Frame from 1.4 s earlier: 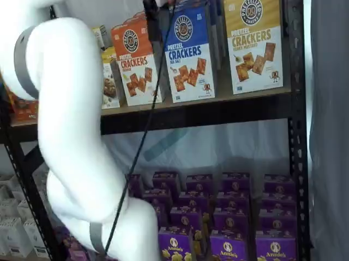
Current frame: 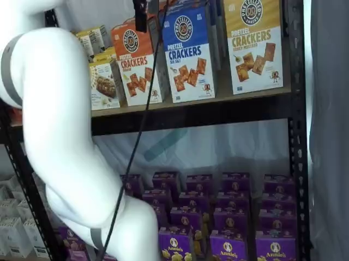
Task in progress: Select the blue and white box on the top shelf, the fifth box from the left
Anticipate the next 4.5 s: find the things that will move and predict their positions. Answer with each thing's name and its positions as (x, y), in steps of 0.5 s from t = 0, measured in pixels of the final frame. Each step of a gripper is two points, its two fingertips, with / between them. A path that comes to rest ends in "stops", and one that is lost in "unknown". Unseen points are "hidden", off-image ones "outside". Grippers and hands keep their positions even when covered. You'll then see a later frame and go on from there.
gripper: (141, 32)/(149, 29) (150, 24)/(157, 23) (161, 25)/(167, 24) (168, 30)/(173, 29) (172, 34)/(177, 33) (174, 37)/(178, 36) (174, 38)/(178, 36) (173, 38)/(177, 36) stops

